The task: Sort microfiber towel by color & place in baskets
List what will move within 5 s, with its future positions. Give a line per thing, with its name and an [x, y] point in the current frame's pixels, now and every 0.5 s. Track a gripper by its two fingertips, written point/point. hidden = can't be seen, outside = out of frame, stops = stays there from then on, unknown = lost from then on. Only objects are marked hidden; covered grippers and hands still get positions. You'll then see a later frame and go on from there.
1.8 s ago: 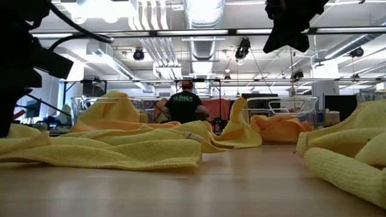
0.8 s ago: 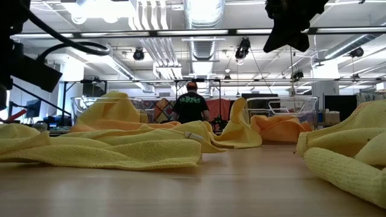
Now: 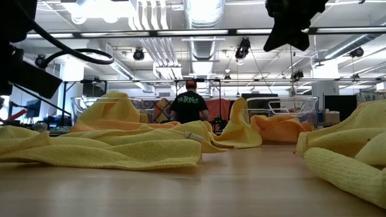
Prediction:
yellow microfiber towel: [10, 136] [13, 118] [17, 79] [63, 42] [124, 16] [131, 35] [130, 69] [132, 83] [135, 95] [136, 97] [136, 101]
yellow microfiber towel with tag: [112, 148] [112, 148] [112, 148] [116, 149] [121, 149] stops
robot's left gripper: outside outside outside outside outside outside [137, 24]/[137, 24] [132, 62]/[132, 62] [123, 78]/[123, 78] [121, 74]/[121, 74] [134, 82]/[134, 82]
robot's right gripper: [265, 50]/[265, 50] [266, 49]/[266, 49] [266, 49]/[266, 49] [266, 49]/[266, 49] [266, 49]/[266, 49] [264, 48]/[264, 48] [263, 48]/[264, 48] [263, 49]/[263, 49] [255, 52]/[255, 52] [249, 55]/[249, 55] [247, 55]/[247, 55]

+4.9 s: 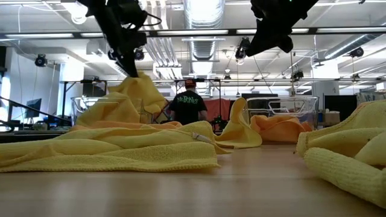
yellow microfiber towel: [136, 99] [133, 106] [129, 110] [127, 110] stops
robot's left gripper: [134, 78]/[134, 78] [123, 98]/[123, 98] [116, 99]/[117, 100] [106, 88]/[109, 91] [142, 78]/[143, 78] [141, 94]/[141, 94] [130, 106]/[130, 106] [124, 115]/[124, 115] [137, 89]/[137, 89] [151, 100]/[151, 100] [141, 102]/[141, 102]

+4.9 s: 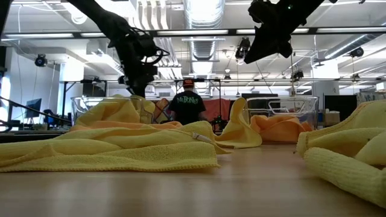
robot's left gripper: [142, 103]/[142, 103] [130, 109]/[130, 109] [131, 119]/[131, 119] [132, 116]/[132, 116] [128, 98]/[132, 100] [132, 63]/[137, 62] [144, 30]/[145, 25] [142, 18]/[141, 8] [140, 21]/[138, 11] [139, 28]/[137, 17] [139, 28]/[137, 17]
robot's right gripper: [246, 63]/[246, 63] [246, 62]/[246, 62] [245, 62]/[245, 62] [245, 62]/[245, 62] [245, 61]/[245, 61] [258, 69]/[258, 69] [326, 81]/[326, 81] [375, 77]/[378, 78] outside outside [344, 47]/[344, 47]

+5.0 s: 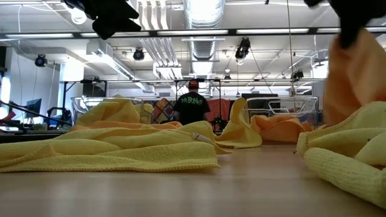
orange microfiber towel: [356, 84] [270, 29] [270, 43] [261, 74] [267, 97] [270, 105] [271, 110] [271, 112] [273, 116] [272, 114] [271, 108]
robot's left gripper: [139, 28]/[137, 17] [139, 28]/[137, 17] [139, 27]/[137, 17] [139, 28]/[137, 19] [139, 29]/[138, 19] [139, 29]/[138, 19] [139, 29]/[138, 19] [139, 29]/[137, 20] [142, 37]/[142, 29] stops
robot's right gripper: [344, 47]/[344, 47] outside [275, 12]/[275, 12] [266, 42]/[266, 42] [270, 67]/[270, 67] [274, 82]/[274, 82] [264, 100]/[264, 100] [262, 108]/[262, 107] [269, 118]/[269, 118] [264, 110]/[269, 109] [254, 89]/[263, 89]

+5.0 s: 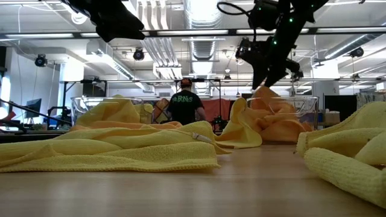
robot's right gripper: [254, 89]/[263, 89] [256, 104]/[265, 104] [258, 94]/[268, 93] [247, 86]/[256, 85] [234, 109]/[243, 107] [237, 108]/[240, 108] [241, 106]/[242, 106] [256, 100]/[256, 100] [256, 115]/[256, 115] [253, 110]/[253, 110] [254, 102]/[259, 100]

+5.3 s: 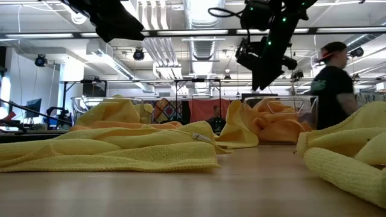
yellow microfiber towel with tag: [121, 149] [121, 149] [121, 149] [121, 149] [121, 149] [121, 149] [121, 149] [122, 149] [123, 148] [125, 117] [128, 65]
robot's left gripper: [142, 37]/[141, 29] [142, 37]/[141, 29] [143, 36]/[142, 28] [142, 37]/[141, 29] [135, 36]/[125, 24] [136, 71]/[122, 61] [141, 111]/[128, 104] [143, 131]/[131, 129] [143, 149]/[134, 154] [134, 148]/[133, 149] [143, 44]/[142, 43]
robot's right gripper: [255, 90]/[261, 89] [254, 98]/[255, 98] [263, 120]/[263, 120] [258, 107]/[258, 107] [263, 88]/[267, 87] [261, 49]/[266, 51] [294, 49]/[293, 55] [296, 48]/[295, 54] [287, 78]/[287, 78] [283, 83]/[283, 82] [283, 83]/[283, 82]

